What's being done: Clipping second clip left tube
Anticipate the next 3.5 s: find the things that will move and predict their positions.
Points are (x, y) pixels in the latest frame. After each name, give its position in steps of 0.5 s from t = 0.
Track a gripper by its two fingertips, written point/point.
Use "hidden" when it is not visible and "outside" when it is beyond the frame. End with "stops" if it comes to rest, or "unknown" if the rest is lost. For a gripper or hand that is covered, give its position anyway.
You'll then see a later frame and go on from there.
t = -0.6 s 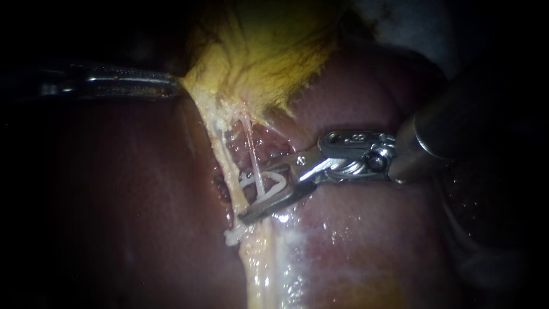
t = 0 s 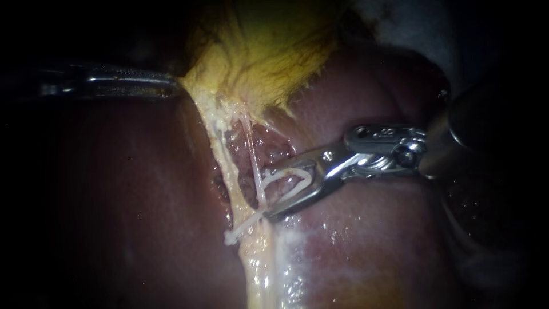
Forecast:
white surgical clip: (287, 187) (281, 193) (276, 198) (269, 195) (252, 193) (238, 211) (233, 215) (228, 218)
right gripper: (262, 176)/(267, 215) (256, 182)/(264, 223) (250, 188)/(262, 231) (243, 185)/(254, 226) (228, 186)/(234, 223) (214, 205)/(224, 240) (206, 215)/(213, 239) (199, 224)/(202, 238)

